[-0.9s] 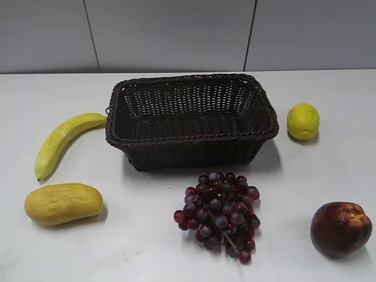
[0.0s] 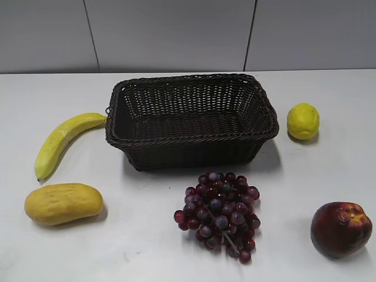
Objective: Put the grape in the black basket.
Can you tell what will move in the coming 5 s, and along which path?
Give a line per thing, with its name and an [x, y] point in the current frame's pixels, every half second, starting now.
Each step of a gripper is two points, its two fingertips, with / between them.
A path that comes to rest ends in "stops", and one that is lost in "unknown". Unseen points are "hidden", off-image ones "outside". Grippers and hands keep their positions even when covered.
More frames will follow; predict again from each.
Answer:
bunch of dark red grapes: [219, 215] [219, 215] [219, 215] [219, 215] [219, 216] [220, 219] [223, 218] [230, 181] [237, 60] [203, 81] [187, 107]
robot's right gripper: outside outside outside [257, 162]/[296, 161] [176, 209]/[213, 201] [182, 223]/[215, 213] [197, 218]/[207, 215] [212, 158]/[222, 155] outside [191, 16]/[200, 12] [168, 100]/[174, 97]

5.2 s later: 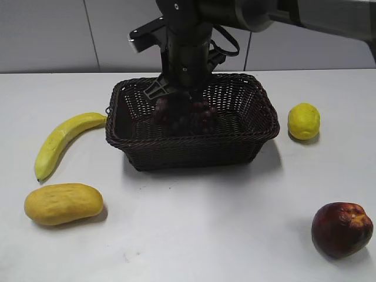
bunch of dark red grapes: [184, 119] [173, 122] stops
robot's right gripper: [161, 107]/[179, 98] [175, 89]/[207, 79] [260, 55]/[295, 51] [298, 46]/[332, 47] [353, 136]/outside outside outside outside outside outside unknown

